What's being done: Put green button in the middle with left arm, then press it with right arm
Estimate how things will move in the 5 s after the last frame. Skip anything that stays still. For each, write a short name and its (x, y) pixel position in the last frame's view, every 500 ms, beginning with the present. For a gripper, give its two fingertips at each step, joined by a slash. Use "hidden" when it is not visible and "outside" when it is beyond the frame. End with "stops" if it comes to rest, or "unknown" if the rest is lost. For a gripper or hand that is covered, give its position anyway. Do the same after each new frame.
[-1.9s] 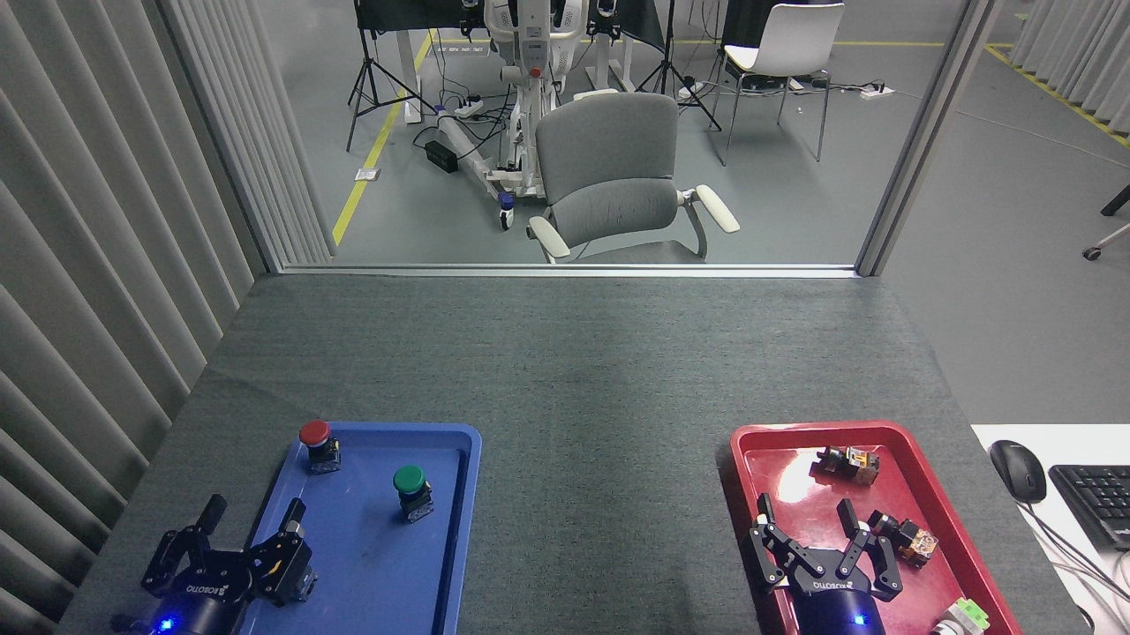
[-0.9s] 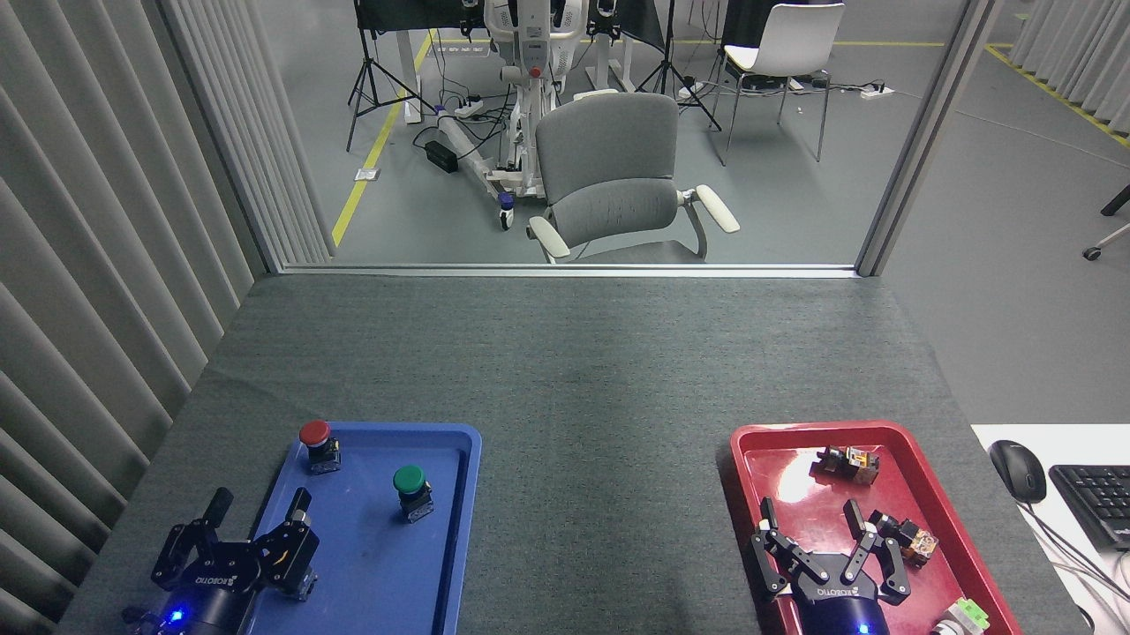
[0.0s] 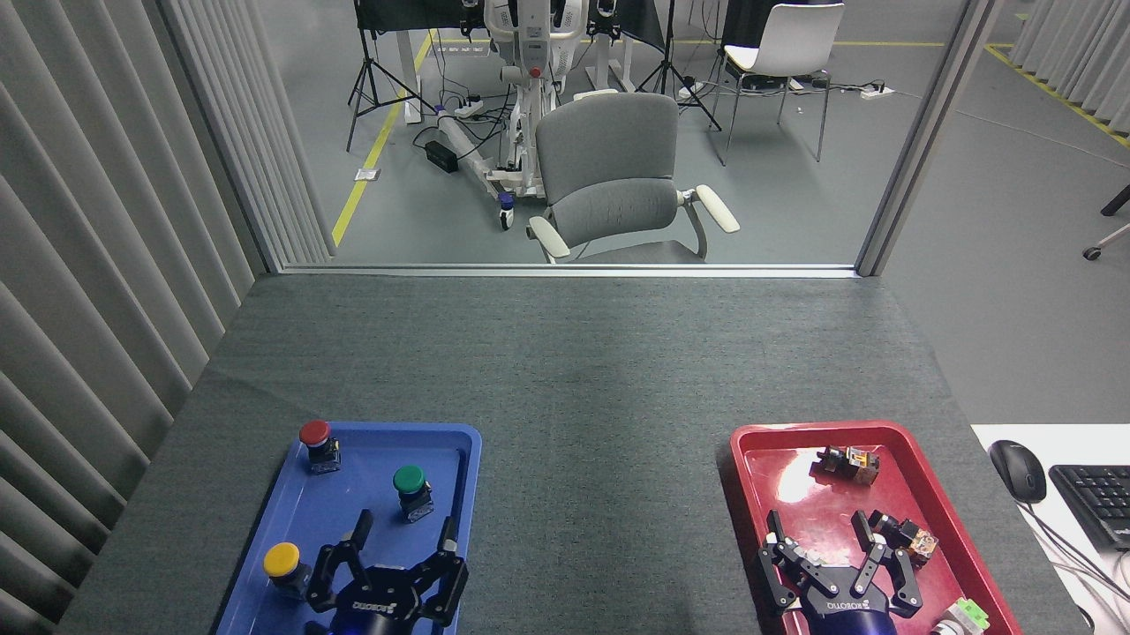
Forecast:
green push button: (413, 492) (413, 492) (413, 492) (413, 492) (413, 492) (414, 491) (417, 472) (501, 476) (568, 509) (583, 535) (587, 544)
robot's left gripper: (368, 506)/(444, 511) (412, 516)/(482, 517) (398, 498)/(466, 491) (390, 492)/(457, 484) (391, 486)/(446, 480) (403, 479)/(432, 477) (407, 466)/(432, 465) (492, 449)/(512, 452) (578, 498)/(600, 504) (577, 521)/(601, 528) (552, 524)/(619, 547)
robot's right gripper: (854, 512)/(775, 512) (862, 511)/(783, 511) (867, 511)/(788, 510) (871, 510)/(792, 510) (871, 511)/(792, 510) (878, 510)/(798, 509) stops

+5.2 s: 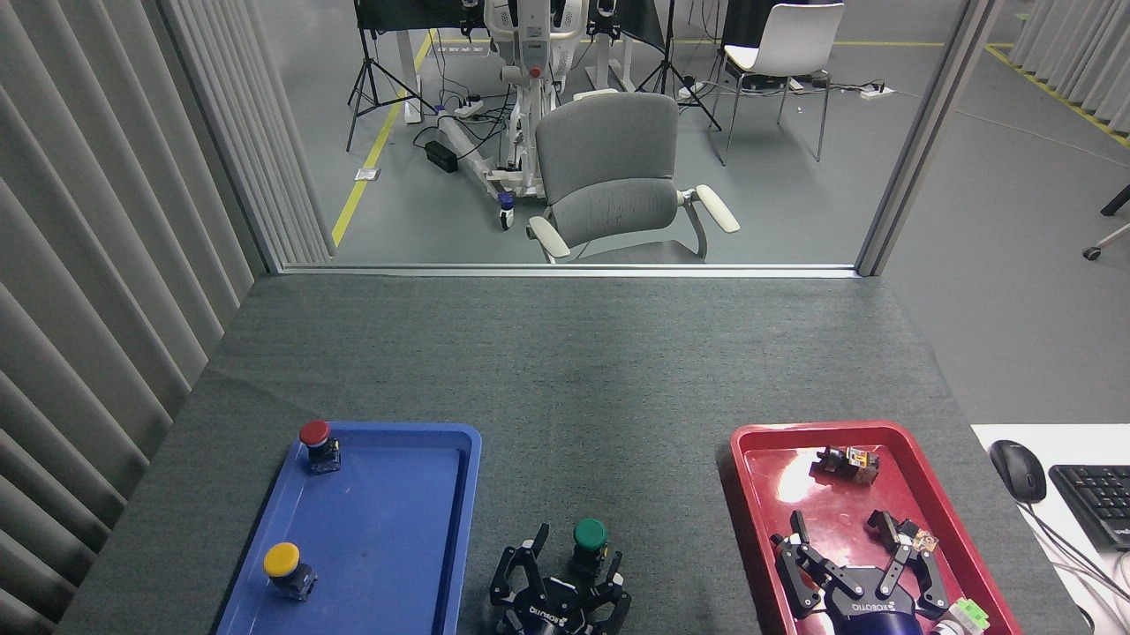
robot's left gripper: (545, 519)/(612, 542) (440, 513)/(511, 533) (344, 488)/(415, 502) (305, 489)/(376, 495) (299, 488)/(371, 493) (295, 489)/(368, 495) stops
robot's right gripper: (878, 513)/(799, 513) (847, 510)/(770, 515) (754, 486)/(682, 498) (647, 474)/(632, 479) (591, 504)/(591, 504) (577, 506)/(577, 506) (577, 513)/(577, 513) (581, 518)/(581, 518) (583, 525)/(583, 525) (597, 499)/(597, 499) (627, 475)/(627, 475)

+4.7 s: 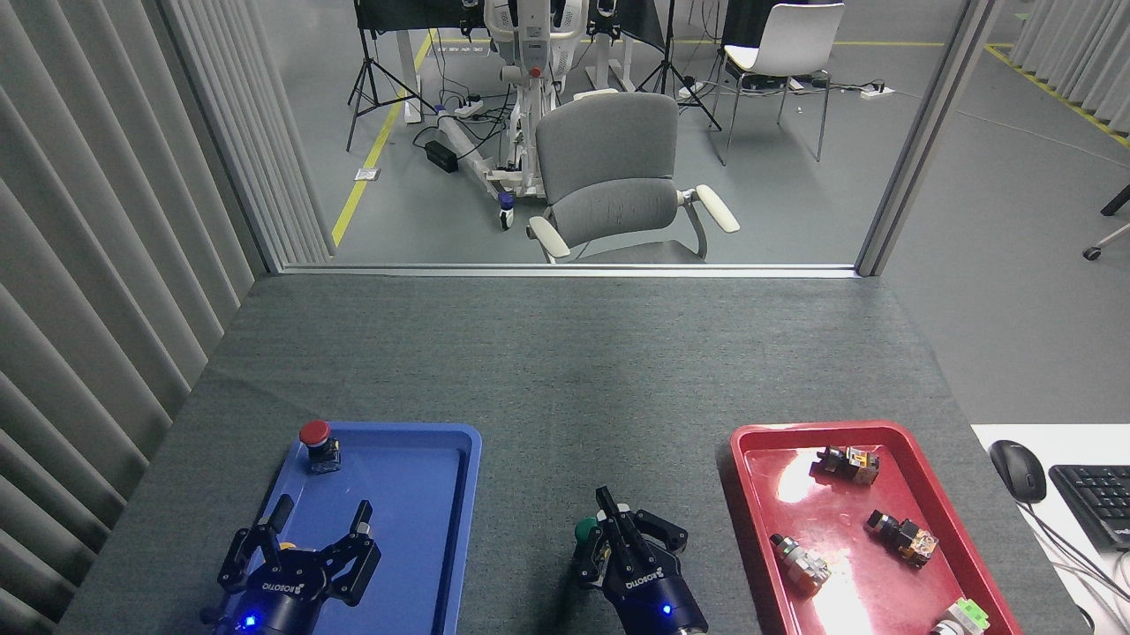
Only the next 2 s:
robot's left gripper: (289, 491)/(361, 495) (290, 488)/(362, 494) (281, 491)/(352, 492) (266, 495)/(339, 495) (262, 494)/(335, 494)
robot's right gripper: (601, 491)/(601, 491) (689, 478)/(687, 478) (807, 509)/(733, 517) (822, 517)/(745, 524) (831, 521)/(753, 526)

